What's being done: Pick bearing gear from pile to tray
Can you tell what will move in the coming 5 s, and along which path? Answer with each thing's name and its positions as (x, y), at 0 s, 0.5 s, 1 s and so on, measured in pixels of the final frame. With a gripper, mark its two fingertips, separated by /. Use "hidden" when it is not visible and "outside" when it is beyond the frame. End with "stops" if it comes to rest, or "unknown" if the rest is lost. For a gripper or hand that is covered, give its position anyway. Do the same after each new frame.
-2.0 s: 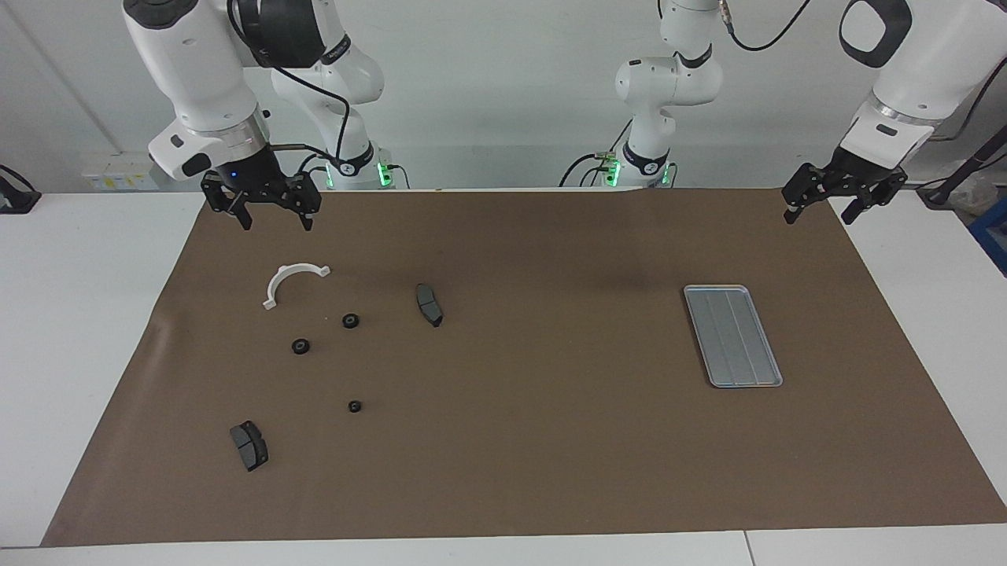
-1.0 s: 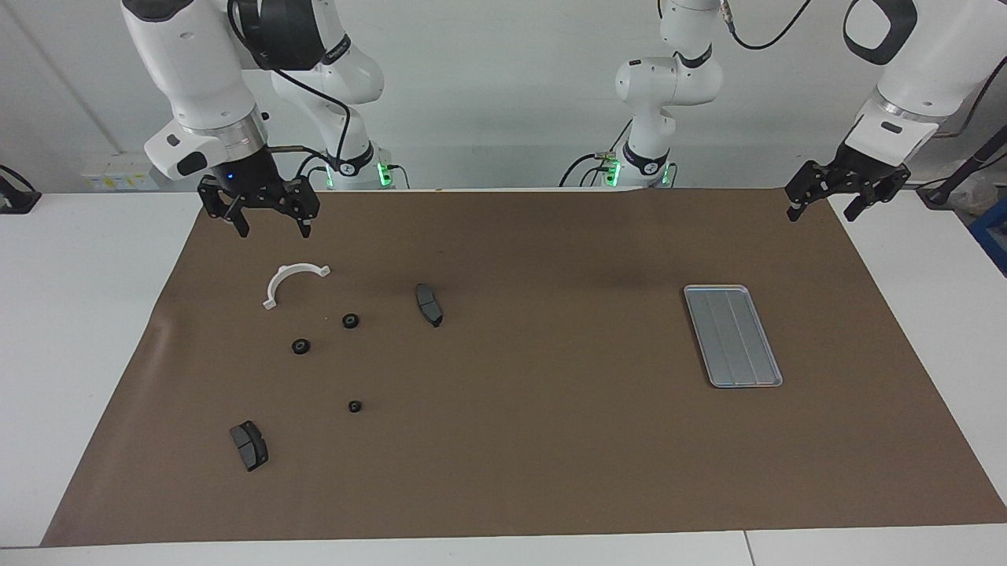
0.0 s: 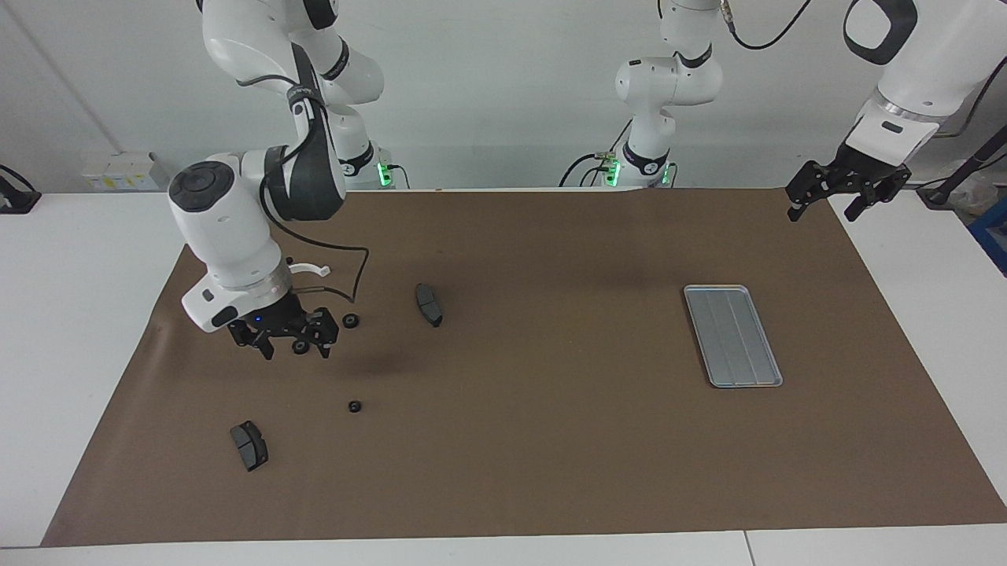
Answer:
small black bearing gear: (356, 406) (356, 406) (356, 406) (356, 406) (356, 406) (355, 406) (361, 406) (419, 376) (503, 341) (532, 338) (548, 331)
robot's right gripper: (271, 354)/(323, 353) (305, 389)/(350, 386) (334, 407)/(372, 403) (341, 420)/(369, 417) (340, 419)/(365, 417) (342, 415)/(361, 414) (347, 410)/(359, 409) (415, 377)/(427, 377) (496, 344)/(508, 344) (525, 340)/(536, 340) (544, 334)/(555, 334)

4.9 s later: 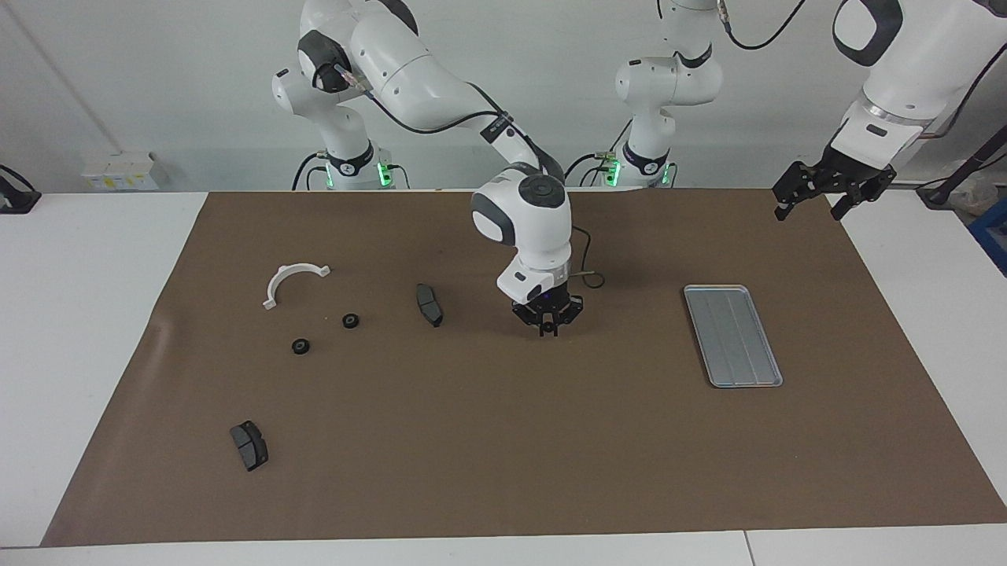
black bearing gear: (351, 321) (351, 321) (351, 321) (351, 321) (351, 321) (351, 321) (351, 321) (351, 321) (351, 321) (359, 330) (368, 335)
robot's left gripper: (786, 214)/(838, 213) (784, 215)/(837, 213) (750, 221)/(801, 218) (644, 271)/(692, 266) (567, 316)/(610, 309) (549, 332)/(587, 326) (538, 327)/(572, 323) (529, 326)/(560, 323) (532, 328)/(559, 325) stops
robot's right gripper: (544, 335)/(555, 335) (539, 329)/(561, 329) (496, 326)/(543, 327) (395, 313)/(441, 312) (329, 321)/(376, 318) (325, 324)/(368, 320) (329, 324)/(364, 320) (339, 324)/(361, 322) (343, 325)/(359, 324) (351, 335)/(368, 333) (359, 339)/(377, 337)

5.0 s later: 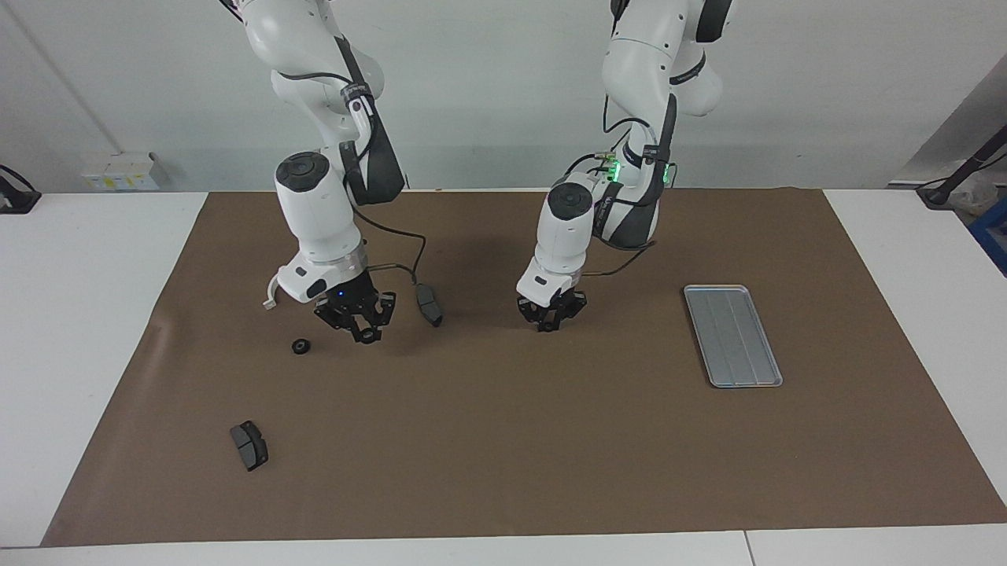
small black bearing gear: (548, 327) (549, 328) (568, 335) (643, 334) (722, 321) stops
black bearing gear: (368, 335) (381, 336) (429, 332) (487, 325) (539, 328) stops
robot's left gripper: (539, 330)/(554, 328) (542, 330)/(552, 329) (562, 340)/(572, 339) (645, 332)/(656, 331) (725, 319)/(736, 320) (722, 315)/(732, 316) (713, 314)/(737, 317) (685, 321)/(720, 323) (586, 318)/(619, 315) (545, 332)/(576, 327) (529, 336)/(558, 332)
robot's right gripper: (359, 339)/(377, 337) (370, 340)/(388, 339) (421, 335)/(438, 334) (480, 326)/(498, 326) (534, 333)/(550, 333) (539, 329)/(554, 329) (521, 328)/(560, 328) (420, 334)/(468, 336) (339, 333)/(386, 330) (283, 345)/(329, 339) (276, 349)/(321, 342)

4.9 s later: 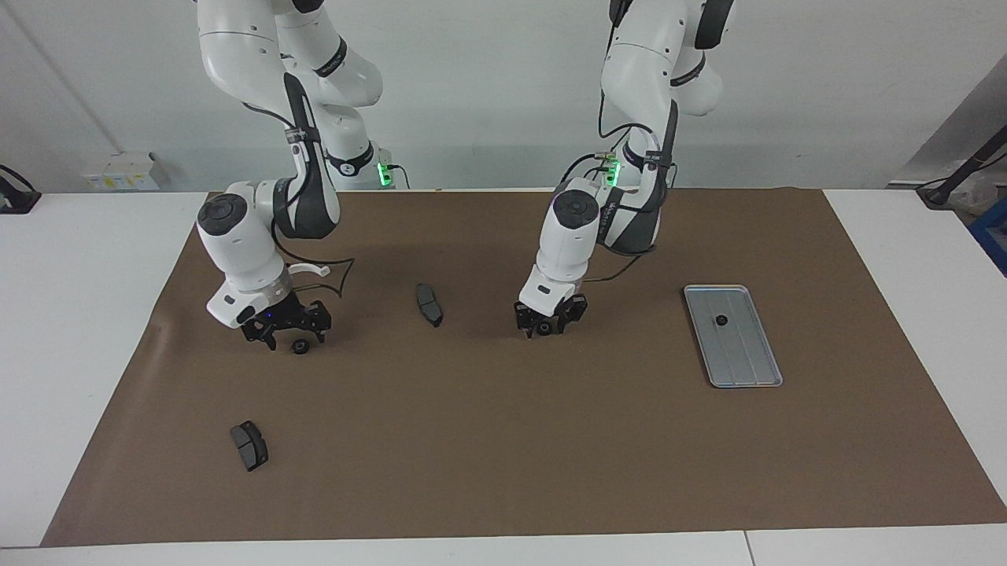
black bearing gear: (544, 327) (544, 327) (546, 330) (599, 340) (673, 341) (730, 332) (743, 327) stops
black bearing gear: (300, 346) (300, 346) (300, 346) (319, 348) (375, 344) (454, 338) (509, 333) (521, 332) stops
robot's left gripper: (529, 336)/(558, 332) (533, 337)/(557, 333) (540, 337)/(554, 335) (572, 349)/(586, 346) (669, 348)/(685, 347) (734, 339)/(750, 340) (743, 330)/(758, 333) (739, 332)/(776, 338) (675, 339)/(712, 340) (579, 333)/(612, 328) (531, 339)/(563, 333)
robot's right gripper: (275, 347)/(320, 340) (283, 356)/(322, 350) (295, 354)/(310, 352) (299, 355)/(315, 352) (365, 353)/(380, 352) (449, 344)/(464, 344) (509, 342)/(523, 342) (512, 339)/(532, 338) (471, 346)/(515, 346) (374, 329)/(422, 336) (312, 301)/(364, 302)

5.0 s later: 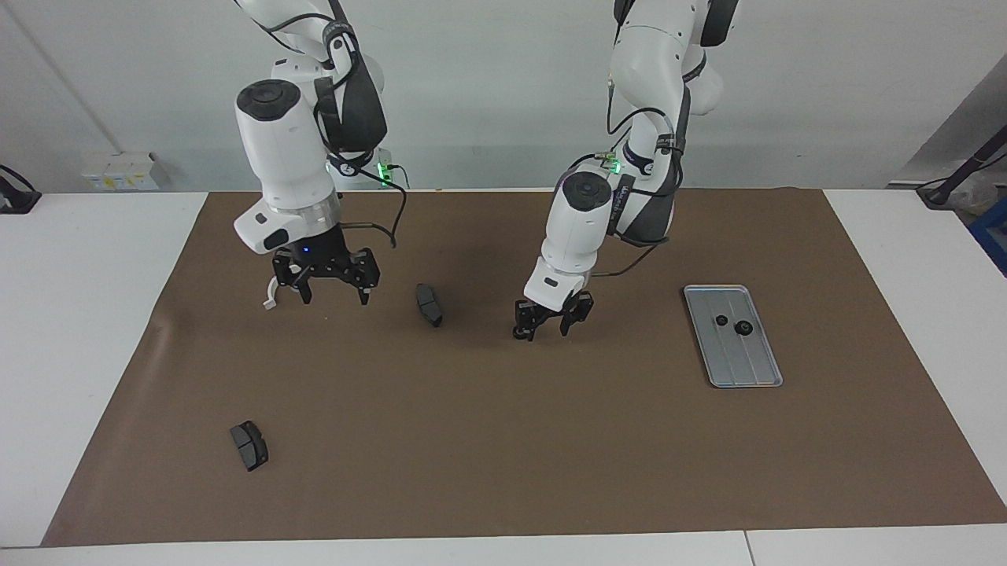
black bearing gear: (521, 332) (521, 332) (521, 332) (521, 332) (539, 339) (618, 346) (700, 346) (728, 348) stops
robot's left gripper: (531, 339)/(563, 333) (509, 340)/(540, 336) (506, 340)/(534, 336) (511, 340)/(528, 338) (525, 347)/(540, 345) (615, 354)/(631, 351) (710, 350)/(727, 350) (728, 351)/(748, 353) (728, 344)/(774, 348) (758, 283)/(810, 290) (778, 230)/(835, 235)
robot's right gripper: (312, 301)/(364, 302) (278, 275)/(334, 276) (239, 250)/(296, 255) (237, 218)/(293, 223) (238, 215)/(293, 220) stops

